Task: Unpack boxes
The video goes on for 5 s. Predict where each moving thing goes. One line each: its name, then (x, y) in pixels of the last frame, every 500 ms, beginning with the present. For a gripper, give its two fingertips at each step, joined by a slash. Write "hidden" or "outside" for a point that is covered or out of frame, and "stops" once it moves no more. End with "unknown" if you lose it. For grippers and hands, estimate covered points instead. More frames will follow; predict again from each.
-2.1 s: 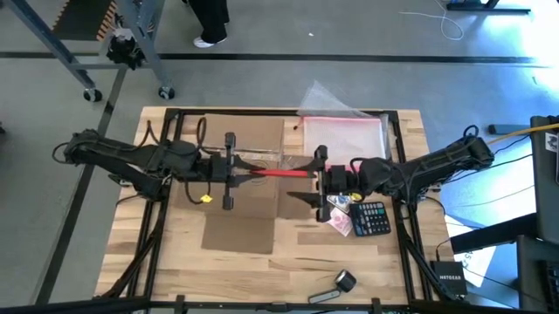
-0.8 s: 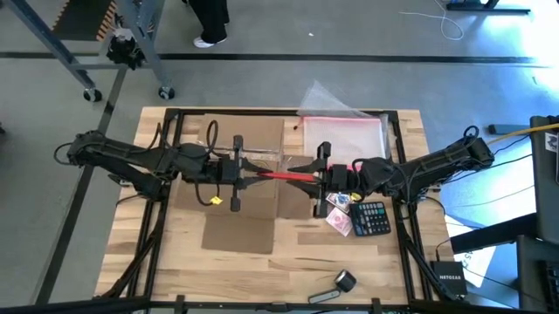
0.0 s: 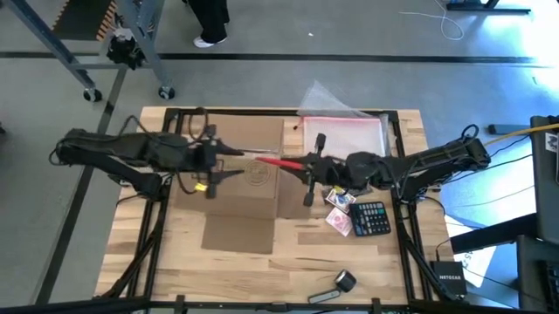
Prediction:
brown cardboard box: (240, 174) (240, 174) (256, 174) (260, 176) (265, 177) (266, 178) (266, 178) (267, 178) (269, 175) stops
red box cutter: (281, 163) (260, 144) (258, 139) (254, 144) (251, 150) (248, 153) (251, 154) (275, 152) (302, 146) (320, 143) (335, 143)
robot's left gripper: (245, 155)/(245, 170) (207, 146)/(209, 159) (231, 157)/(232, 171) (217, 143)/(218, 157) (230, 153)/(230, 166) stops
robot's right gripper: (281, 163)/(282, 160) (258, 145)/(259, 142) (254, 140)/(255, 137) (255, 145)/(255, 141) (251, 149)/(251, 145) (248, 155)/(248, 152) (250, 156)/(250, 153) (274, 152)/(274, 149) (303, 147)/(303, 143) (326, 135)/(327, 132) (331, 145)/(332, 141)

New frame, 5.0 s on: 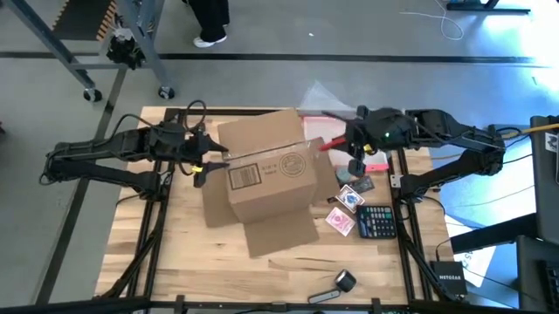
brown cardboard box: (270, 172) (270, 172) (269, 172) (266, 172) (261, 171) stops
red box cutter: (335, 143) hidden hidden hidden (369, 191) stops
robot's left gripper: (229, 151)/(229, 164) (226, 145)/(227, 158) (226, 144)/(228, 157) (222, 144)/(223, 158) (219, 139)/(219, 153) (208, 137)/(208, 152) (211, 134)/(210, 147) (218, 135)/(217, 148) (226, 135)/(225, 149) (222, 108)/(227, 122) (223, 122)/(225, 137)
robot's right gripper: (331, 145)/(332, 141) (345, 191)/(346, 188) (360, 188)/(362, 185) (351, 183)/(357, 171) (302, 174)/(306, 157) (269, 173)/(272, 158) (266, 177)/(268, 162) stops

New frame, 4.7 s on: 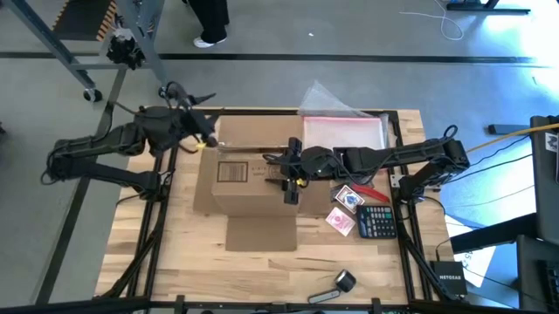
robot's left gripper: (217, 95)/(224, 108) (224, 133)/(224, 147) (231, 116)/(234, 130) (232, 98)/(237, 112) (232, 122)/(235, 136) (236, 141)/(236, 157) (244, 160)/(243, 174) (252, 164)/(251, 178) (253, 166)/(252, 180) stops
robot's right gripper: (266, 181)/(268, 166) (266, 181)/(267, 166) (266, 180)/(268, 165) (266, 181)/(267, 166) (266, 182)/(267, 167) (265, 181)/(266, 165) (278, 173)/(280, 156) (297, 154)/(302, 139) (291, 121)/(298, 107) (299, 90)/(307, 78) (293, 100)/(300, 90)

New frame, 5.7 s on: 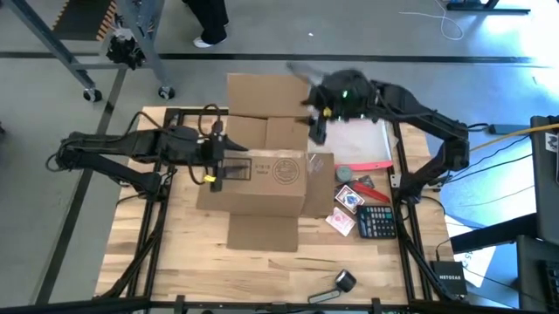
robot's left gripper: (249, 151)/(249, 166) (240, 136)/(240, 149) (237, 158)/(231, 168) (238, 141)/(235, 153) (235, 130)/(236, 142) (238, 142)/(236, 153) (238, 169)/(227, 178) (239, 173)/(231, 184) (235, 131)/(235, 144) (230, 104)/(234, 117) (241, 131)/(240, 143)
robot's right gripper: (295, 118)/(300, 104) (285, 174)/(285, 159) (278, 183)/(279, 168) (278, 180)/(280, 165) (276, 184)/(277, 168) (273, 197)/(271, 182) (271, 186)/(272, 170) (277, 180)/(279, 164) (277, 186)/(279, 169) stops

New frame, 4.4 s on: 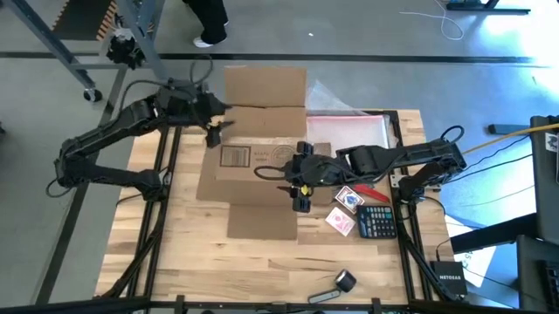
brown cardboard box: (264, 158) (264, 162) (264, 162) (262, 163) (251, 166) (242, 165) (249, 169) (256, 175) (259, 178) (258, 177) (250, 175)
pink playing card deck: (340, 222) (340, 222) (340, 222) (340, 222) (340, 222) (340, 222) (340, 222) (344, 227) (348, 230) stops
robot's left gripper: (233, 109)/(235, 122) (239, 126)/(240, 138) (234, 114)/(236, 127) (239, 135)/(236, 148) (245, 143)/(239, 156) (248, 149)/(241, 163) (256, 165)/(248, 179) (263, 170)/(254, 184) (262, 169)/(254, 183) (245, 152)/(243, 166) (244, 148)/(245, 160)
robot's right gripper: (278, 187)/(280, 171) (278, 189)/(279, 174) (277, 187)/(279, 171) (277, 187)/(279, 172) (276, 178)/(279, 163) (273, 178)/(277, 163) (283, 158)/(288, 140) (267, 136)/(272, 120) (279, 154)/(280, 137) (265, 110)/(272, 95) (259, 128)/(262, 112)

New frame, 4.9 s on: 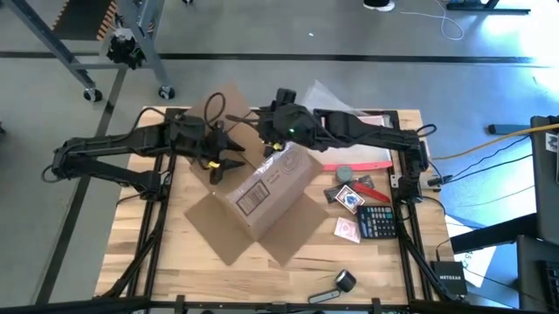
brown cardboard box: (252, 174) (243, 176) (241, 176) (241, 171) (239, 167) (237, 165) (244, 161) (252, 157) (259, 154) (260, 161) (252, 167)
robot's left gripper: (245, 150)/(245, 163) (244, 145)/(245, 157) (244, 144)/(245, 157) (244, 145)/(245, 157) (244, 149)/(245, 161) (233, 140)/(234, 153) (227, 141)/(227, 154) (235, 130)/(236, 143) (246, 129)/(245, 142) (255, 124)/(255, 137) (249, 135)/(248, 148)
robot's right gripper: (258, 123)/(261, 107) (271, 179)/(272, 162) (279, 200)/(283, 185) (285, 198)/(296, 187) (287, 179)/(299, 170) (285, 161)/(294, 147) (296, 126)/(303, 113) (289, 137)/(295, 124) (278, 148)/(283, 135) (275, 155)/(279, 141) (281, 140)/(287, 126)

